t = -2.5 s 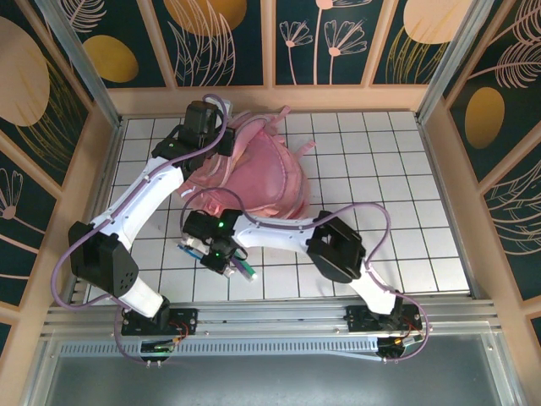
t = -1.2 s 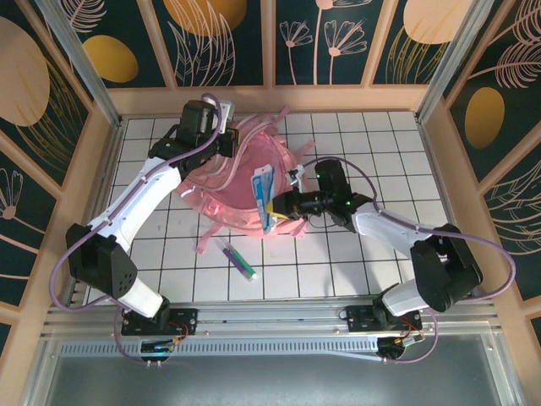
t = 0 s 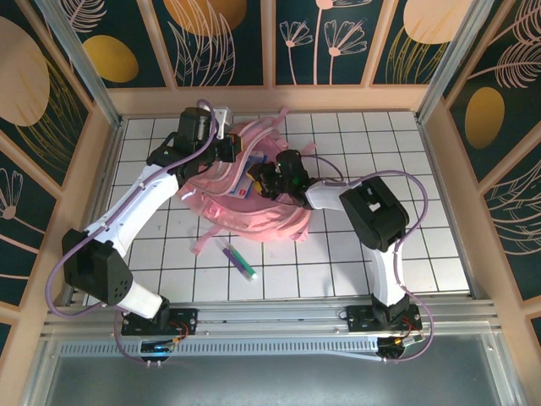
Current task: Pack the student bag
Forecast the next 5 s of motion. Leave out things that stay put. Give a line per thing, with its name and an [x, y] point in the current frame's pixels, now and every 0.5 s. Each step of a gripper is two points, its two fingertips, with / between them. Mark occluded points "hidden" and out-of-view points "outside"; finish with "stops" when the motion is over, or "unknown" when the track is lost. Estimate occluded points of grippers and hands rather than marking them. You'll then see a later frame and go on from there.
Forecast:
robot's left gripper: [238, 142]/[238, 142] [237, 145]/[237, 145] [237, 144]/[237, 144] [241, 145]/[241, 145] [250, 151]/[251, 151] [248, 157]/[259, 157] [198, 184]/[213, 178] [187, 207]/[196, 198] [199, 203]/[205, 196] [197, 195]/[204, 188] [203, 193]/[205, 191]
robot's right gripper: [249, 174]/[254, 183] [250, 177]/[253, 181] [252, 177]/[252, 177] [255, 170]/[259, 179] [287, 164]/[299, 174] [303, 172]/[326, 176] [292, 169]/[313, 167] [270, 194]/[290, 186] [268, 191]/[284, 193] [271, 196]/[289, 195] [271, 200]/[290, 198]

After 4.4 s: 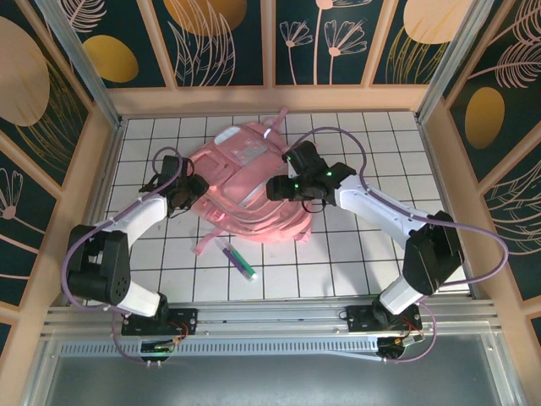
pink backpack: [251, 183] [251, 183] [252, 183] [253, 183] [261, 180] [274, 175] [277, 173] stops
robot's left gripper: [195, 193]/[202, 186] [201, 194]/[204, 191] [205, 193]/[208, 189] [206, 189]/[206, 189] [216, 195]/[216, 195] [252, 192]/[252, 192] [256, 189]/[256, 189] stops
robot's right gripper: [271, 193]/[289, 192] [271, 202]/[289, 200] [270, 204]/[290, 203] [267, 206]/[289, 203] [274, 202]/[300, 202] [294, 154]/[317, 159] [280, 201]/[294, 203] [264, 203]/[277, 204] [263, 198]/[277, 198] [267, 194]/[276, 194] [268, 192]/[274, 192]

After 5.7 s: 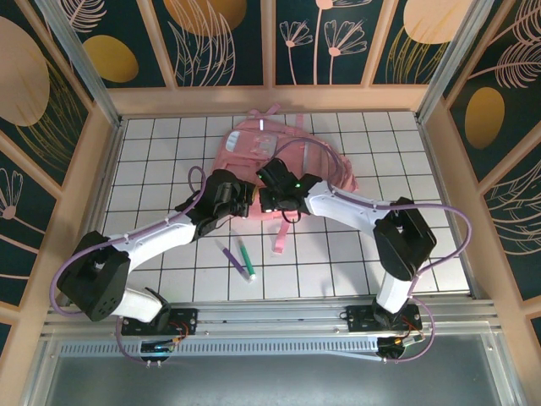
robot's left gripper: [254, 188]/[254, 188] [253, 191]/[253, 191] [263, 206]/[268, 189] [265, 208]/[267, 196] [256, 202]/[258, 190] [246, 197]/[246, 197] [242, 199]/[242, 199] [250, 198]/[250, 198] stops
robot's right gripper: [268, 201]/[270, 200] [286, 202]/[287, 202] [280, 203]/[281, 203] [276, 206]/[277, 206] [269, 209]/[270, 209] [269, 210]/[269, 210] [257, 212]/[267, 213] [256, 207]/[265, 210] [258, 206]/[261, 207] [262, 205]/[262, 205] [288, 212]/[288, 212]

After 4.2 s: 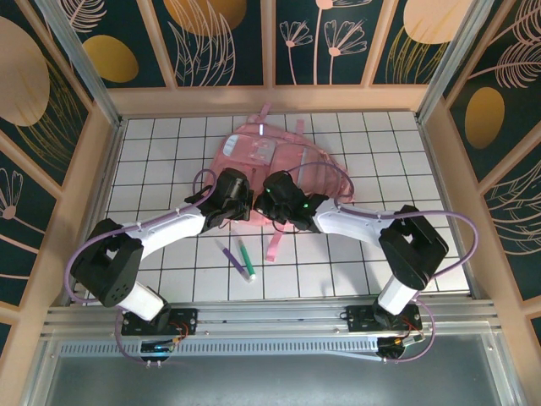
robot's left gripper: [252, 197]/[252, 197] [255, 197]/[255, 197] [249, 198]/[249, 198] [245, 198]/[245, 198] [245, 195]/[245, 195] [245, 195]/[245, 195] [245, 196]/[245, 196] [245, 197]/[245, 196] [244, 197]/[244, 197] [242, 195]/[242, 195] [229, 186]/[229, 186]
robot's right gripper: [258, 204]/[259, 205] [269, 204]/[269, 204] [298, 209]/[299, 210] [310, 216]/[316, 222] [303, 209]/[313, 210] [301, 215]/[311, 216] [302, 213]/[304, 213] [300, 214]/[304, 214] [302, 214]/[302, 214] [311, 205]/[311, 204] [311, 199]/[311, 199]

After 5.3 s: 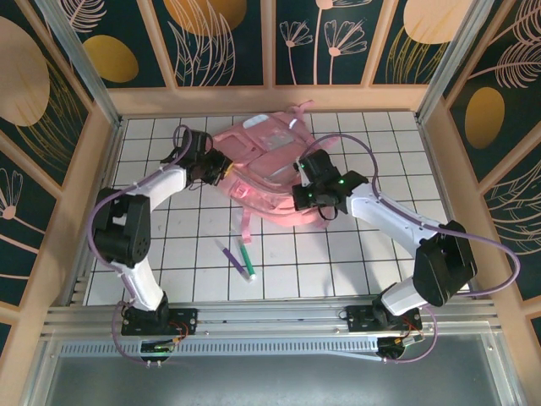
pink backpack: [271, 168] [271, 169] [270, 170] [270, 171] [268, 172] [265, 173] [262, 173] stops
robot's left gripper: [228, 167]/[229, 165] [215, 172]/[221, 162] [253, 196]/[257, 187] [250, 210]/[255, 198] [256, 209]/[257, 205] [234, 197]/[234, 197] [208, 190]/[216, 177] [228, 209]/[238, 194] [245, 210]/[250, 200] [240, 205]/[246, 192] [238, 196]/[243, 183]
robot's right gripper: [298, 197]/[298, 197] [286, 204]/[286, 204] [281, 202]/[281, 202] [281, 202]/[281, 202] [280, 202]/[281, 202] [298, 202]/[298, 202] [299, 199]/[299, 199] [288, 197]/[288, 197] [280, 201]/[280, 201] stops

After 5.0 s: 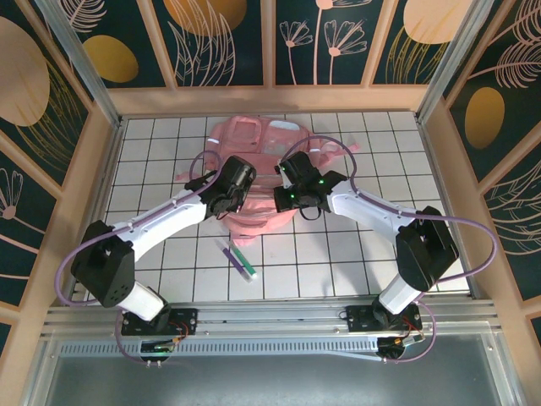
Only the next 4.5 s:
robot's left gripper: [238, 196]/[243, 183] [243, 202]/[246, 192] [241, 199]/[241, 199] [228, 191]/[228, 190] [225, 186]/[226, 186] [210, 176]/[220, 169] [208, 182]/[220, 173] [216, 183]/[225, 173] [218, 187]/[226, 176] [222, 186]/[222, 186]
robot's right gripper: [278, 201]/[278, 201] [278, 202]/[278, 202] [275, 205]/[275, 205] [294, 192]/[294, 192] [303, 180]/[304, 180] [307, 175]/[316, 174] [289, 188]/[299, 180] [289, 189]/[298, 181] [289, 186]/[298, 178] [291, 201]/[297, 188]

